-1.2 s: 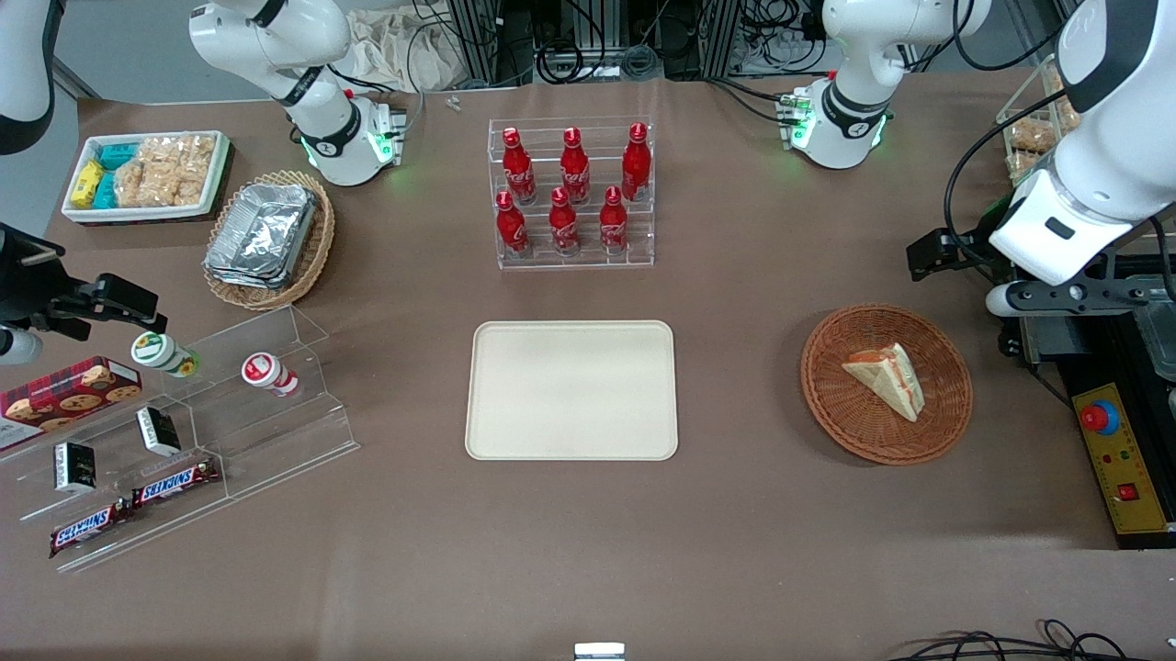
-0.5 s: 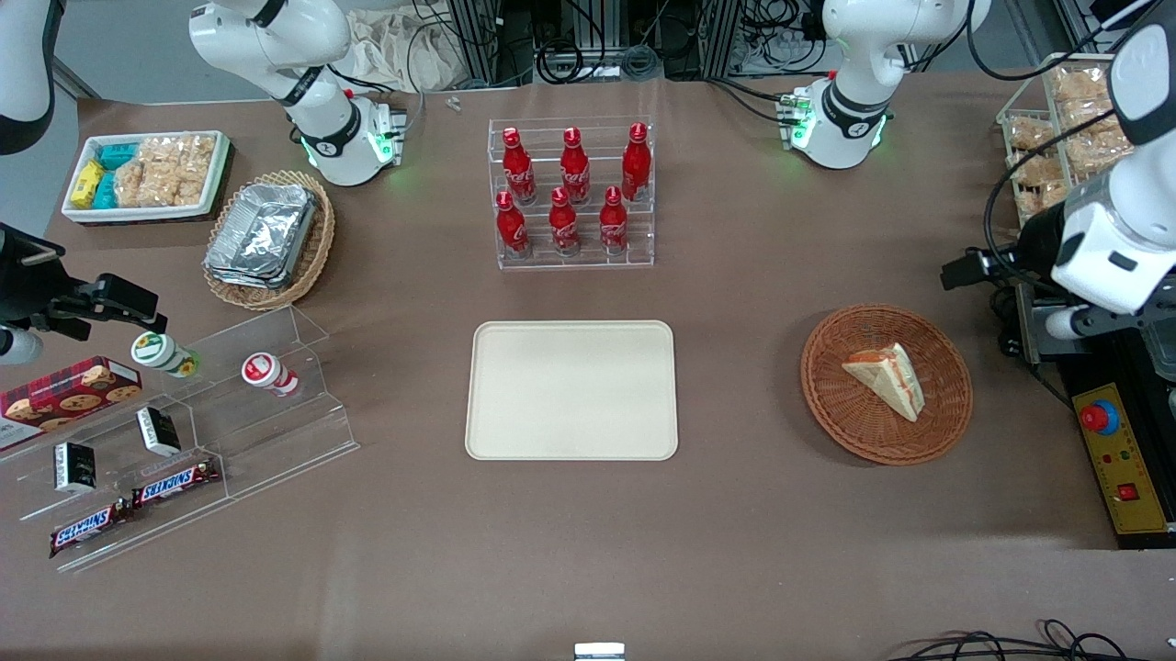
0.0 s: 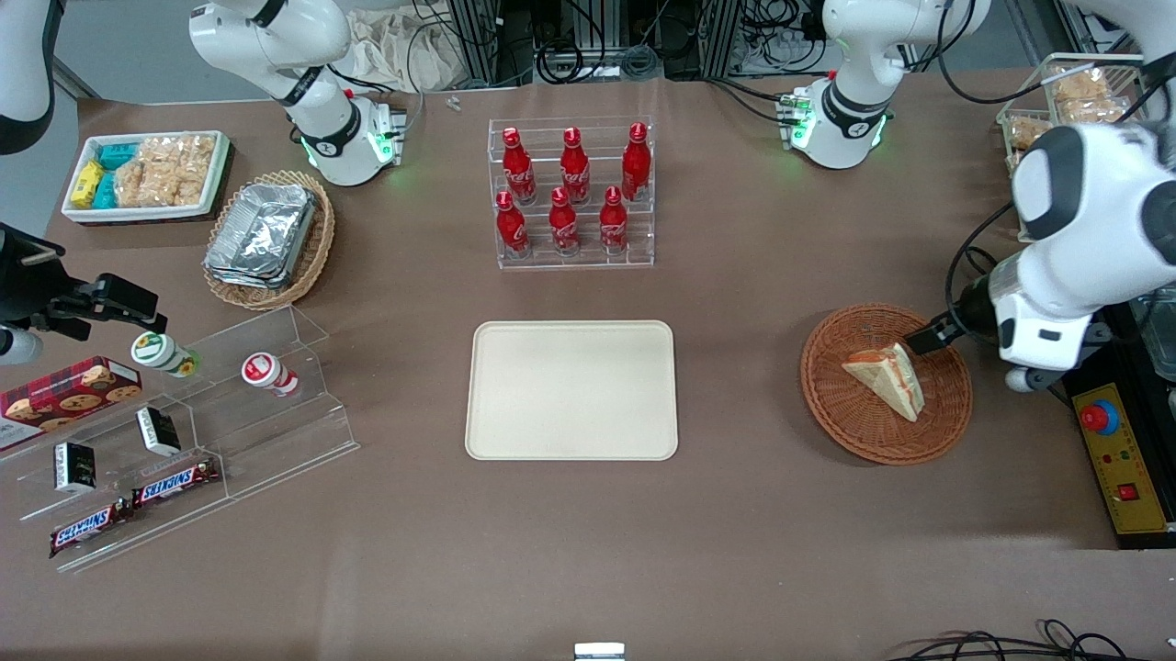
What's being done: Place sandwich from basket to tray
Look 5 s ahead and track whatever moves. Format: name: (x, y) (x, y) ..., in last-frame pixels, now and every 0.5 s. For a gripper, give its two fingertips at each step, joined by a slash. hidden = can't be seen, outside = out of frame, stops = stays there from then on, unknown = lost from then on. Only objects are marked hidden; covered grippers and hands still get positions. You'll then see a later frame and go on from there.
triangular sandwich: (889, 378) (889, 378) (890, 376) (888, 369) (840, 324) (706, 350) (664, 384) stops
gripper: (914, 350)/(959, 318) (897, 373)/(932, 340) (876, 392)/(900, 365) (887, 371)/(898, 359) (837, 314)/(849, 312) (699, 330)/(711, 330) (651, 372)/(662, 371) (642, 381)/(668, 380) (636, 396)/(689, 387) (697, 398)/(756, 380) (773, 357)/(837, 350)

